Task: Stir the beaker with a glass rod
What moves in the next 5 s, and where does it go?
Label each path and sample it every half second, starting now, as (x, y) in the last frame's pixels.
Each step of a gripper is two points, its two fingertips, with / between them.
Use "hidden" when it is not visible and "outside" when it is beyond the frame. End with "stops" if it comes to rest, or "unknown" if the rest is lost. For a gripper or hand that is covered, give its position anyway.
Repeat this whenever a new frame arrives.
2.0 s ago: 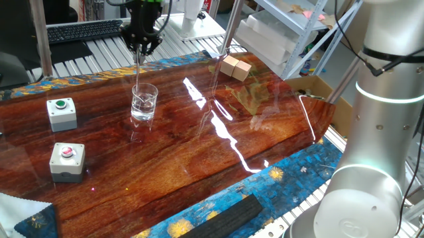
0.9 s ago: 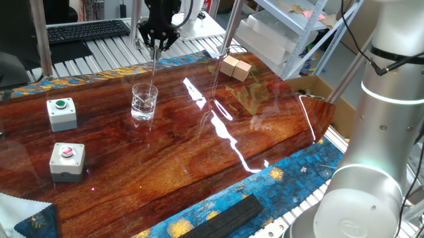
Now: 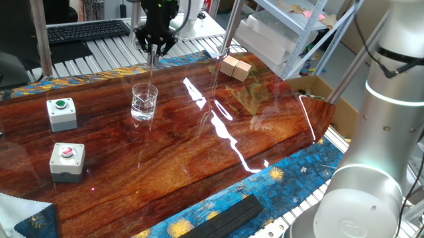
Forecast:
gripper: (149, 64)/(151, 64) (150, 65)/(152, 65) (150, 65)/(152, 65) (149, 64)/(152, 65) (150, 65)/(152, 65) (145, 63)/(147, 63) (143, 58)/(145, 58) (146, 55)/(148, 55) (153, 56)/(155, 57) (149, 65)/(151, 66) (138, 63)/(141, 64)

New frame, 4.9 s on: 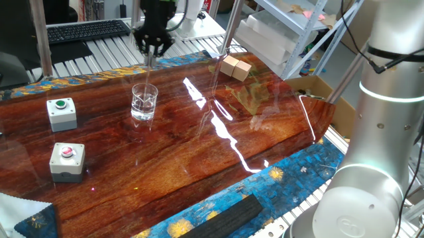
glass rod: (148, 79) (140, 75) (145, 73) (151, 71) (152, 73) (152, 75) (152, 74) (150, 74) (148, 75) (147, 76) (144, 85)
gripper: (144, 66)/(146, 66) (138, 58)/(140, 58) (142, 56)/(144, 56) (151, 55)/(153, 55) (151, 59)/(153, 60) (150, 58)/(152, 59) (150, 59)/(153, 60) (148, 59)/(150, 59) stops

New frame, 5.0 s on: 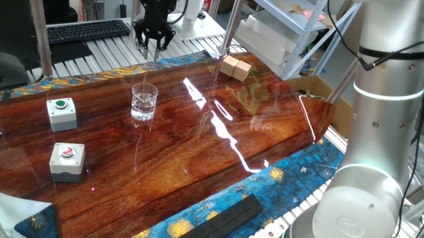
gripper: (145, 59)/(151, 60) (145, 59)/(152, 60) (147, 58)/(160, 60) (161, 64)/(167, 65) (169, 71)/(175, 71) (169, 76)/(175, 75) (170, 77)/(173, 76) (172, 77)/(172, 77) (171, 76)/(171, 76) (182, 81)/(182, 81) (196, 90)/(196, 90)

